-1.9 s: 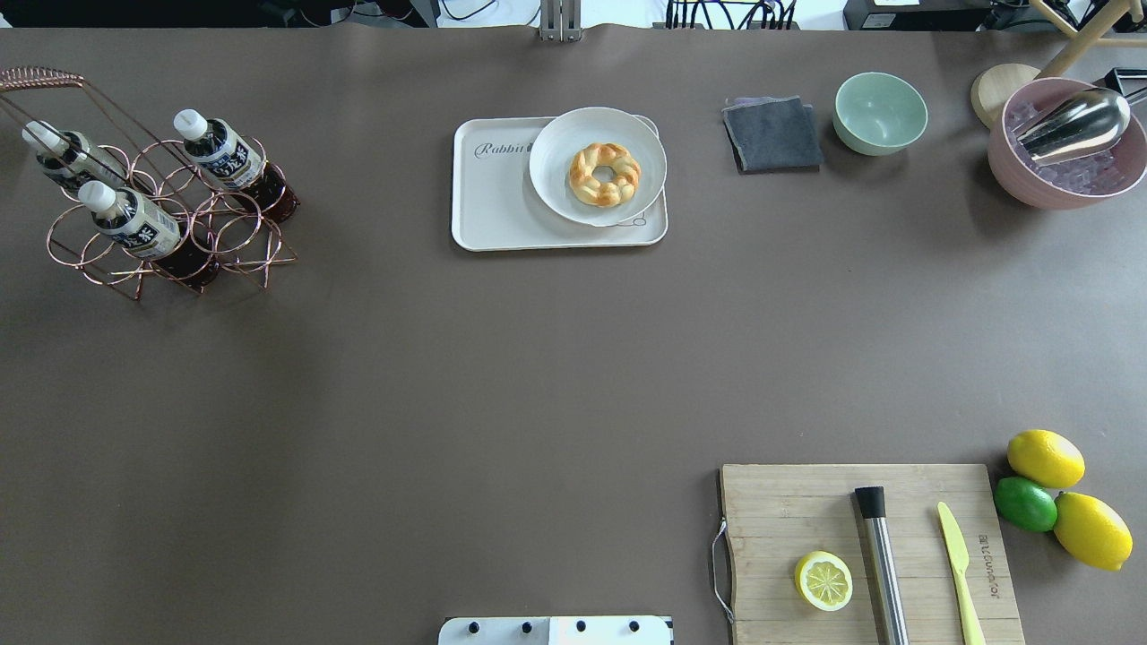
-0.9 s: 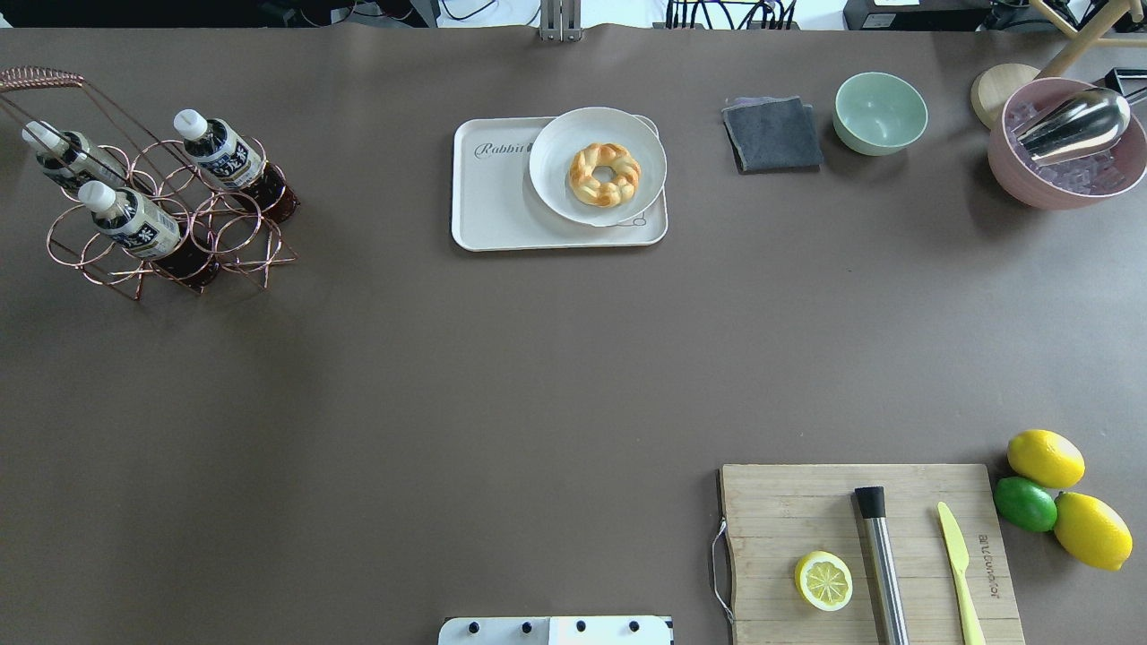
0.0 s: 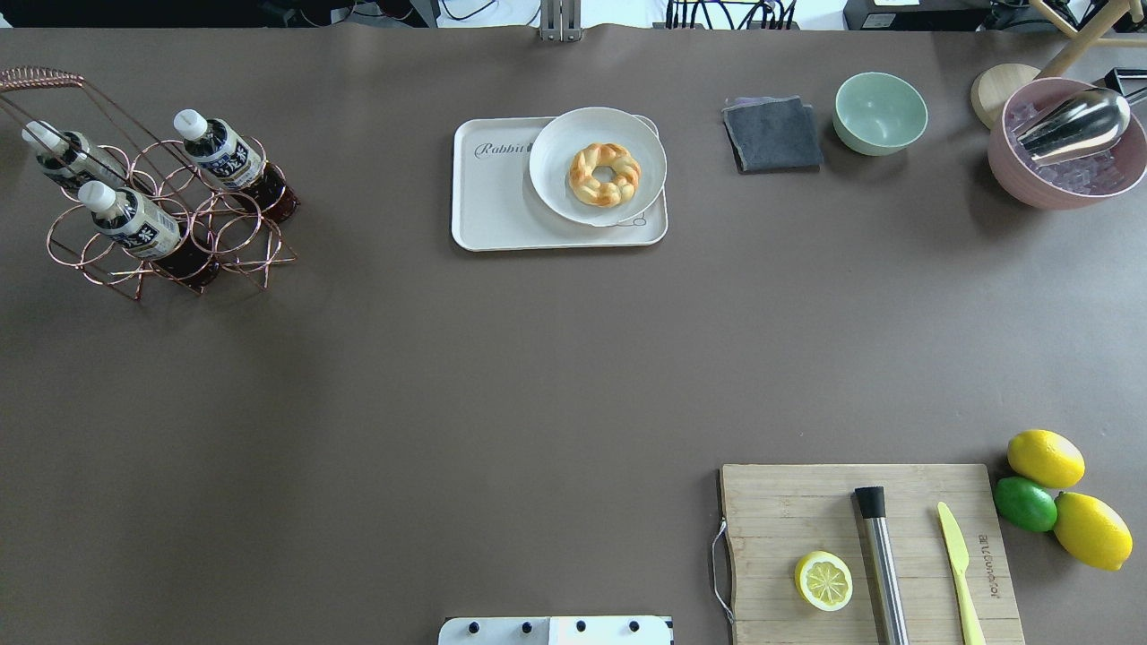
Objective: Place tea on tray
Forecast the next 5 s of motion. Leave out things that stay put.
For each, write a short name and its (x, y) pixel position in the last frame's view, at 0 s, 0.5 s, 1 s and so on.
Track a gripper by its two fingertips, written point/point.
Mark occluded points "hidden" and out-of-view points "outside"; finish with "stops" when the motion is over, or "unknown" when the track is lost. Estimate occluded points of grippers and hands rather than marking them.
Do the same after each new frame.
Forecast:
robot's left gripper: outside outside outside outside outside outside outside outside/(79, 193) (52, 184)/(129, 190) (61, 185)/(133, 191) (70, 193)/(133, 198)

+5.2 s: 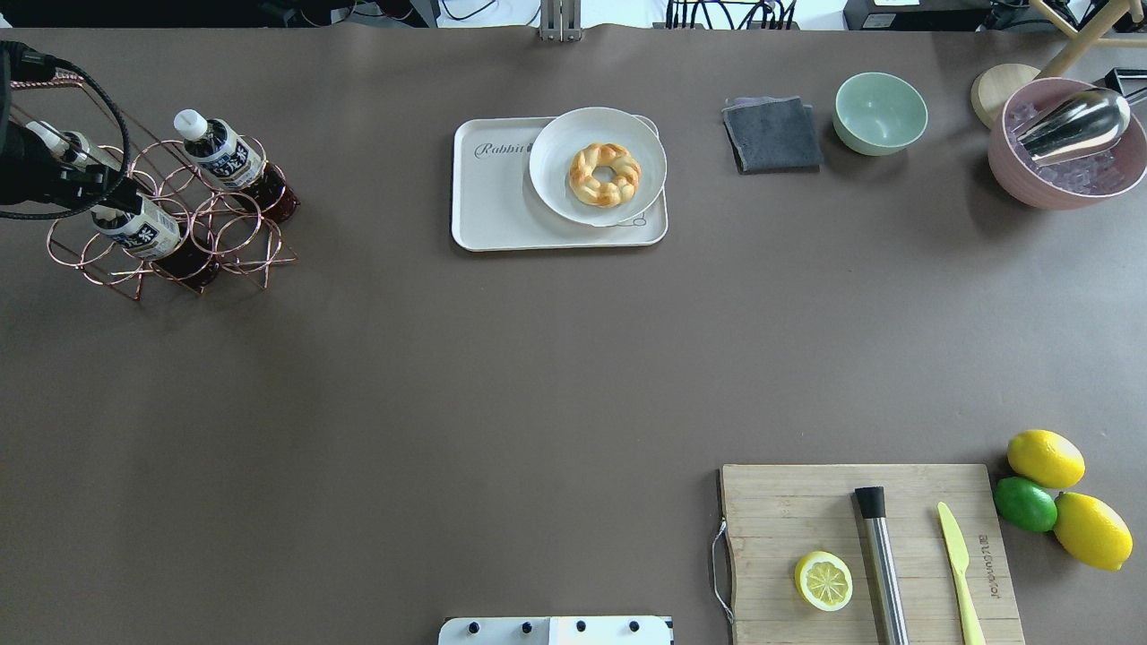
dark tea bottle with white cap: (152, 235) (156, 231) (131, 209) (76, 185) (131, 208) (316, 251) (488, 299) (549, 322) (556, 331) (558, 337) (560, 343)
robot's left gripper: (81, 201)/(138, 206) (103, 205)/(131, 207) (76, 178)/(104, 179) outside (15, 151)/(54, 153) (262, 203)/(300, 202) (460, 260)/(494, 259) (534, 290)/(564, 289) (535, 297)/(566, 296) (537, 303)/(567, 303) (537, 308)/(568, 307)

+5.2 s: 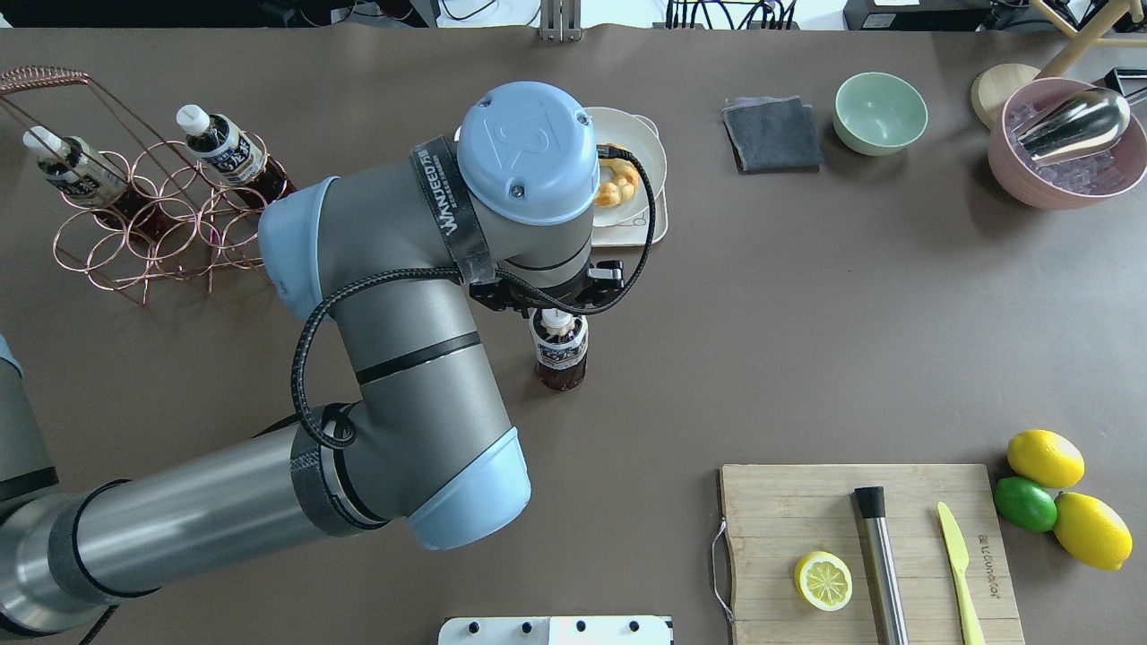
dark tea bottle with white cap: (561, 346) (561, 346) (561, 346) (561, 346) (561, 346) (561, 346) (561, 346) (561, 346) (561, 346) (561, 346) (550, 308)
robot's left gripper: (533, 309)/(570, 308) (483, 278)/(561, 275) (291, 199)/(378, 208) (91, 157)/(178, 179) (12, 143)/(100, 170) outside/(79, 171) outside/(75, 173) outside/(74, 173) outside/(76, 173) outside/(75, 174) outside/(53, 166)
robot's right gripper: outside outside (1141, 232)/outside (872, 231)/(950, 243) (641, 243)/(724, 263) (536, 278)/(624, 292) (516, 302)/(598, 313) (524, 315)/(602, 324) (530, 317)/(601, 321) (545, 322)/(578, 323) (537, 293)/(568, 294)

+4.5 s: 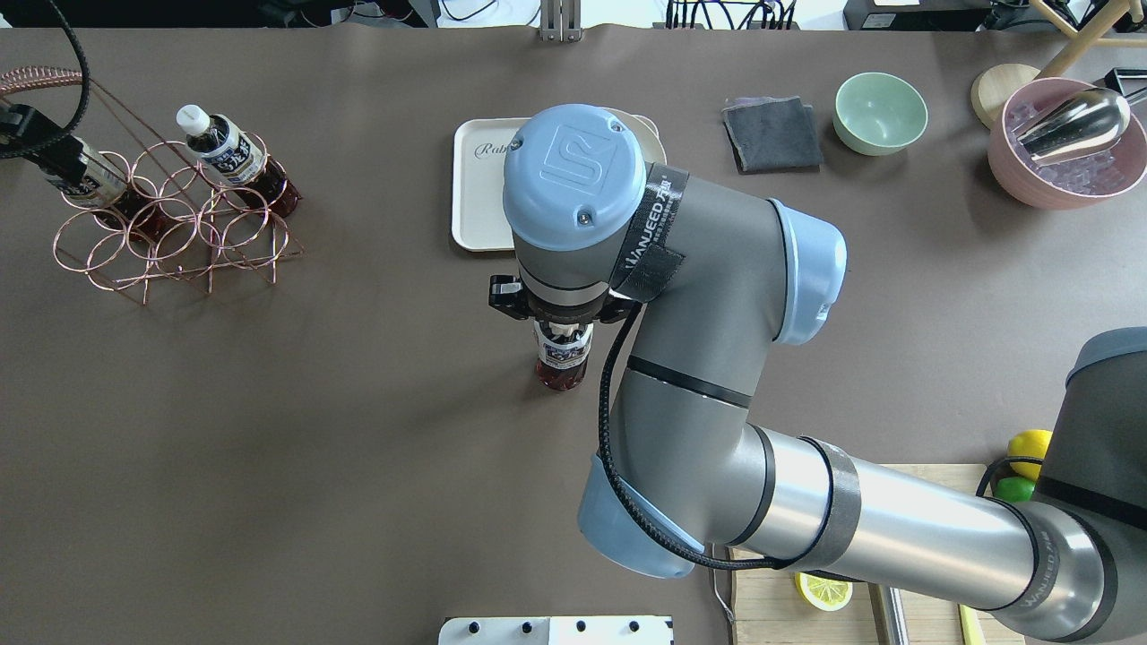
dark tea bottle with white cap: (561, 346) (549, 304) hidden hidden hidden hidden (491, 142) stops
robot's left gripper: outside/(75, 174) outside/(45, 165) outside outside outside outside outside outside outside outside outside
robot's right gripper: (546, 321)/(576, 323) (535, 286)/(565, 287) (491, 197)/(521, 198) (463, 120)/(491, 123) (467, 105)/(493, 107) (453, 100)/(501, 106) (479, 86)/(555, 96) (669, 105)/(749, 109) (919, 142)/(997, 138) (1141, 200)/outside outside

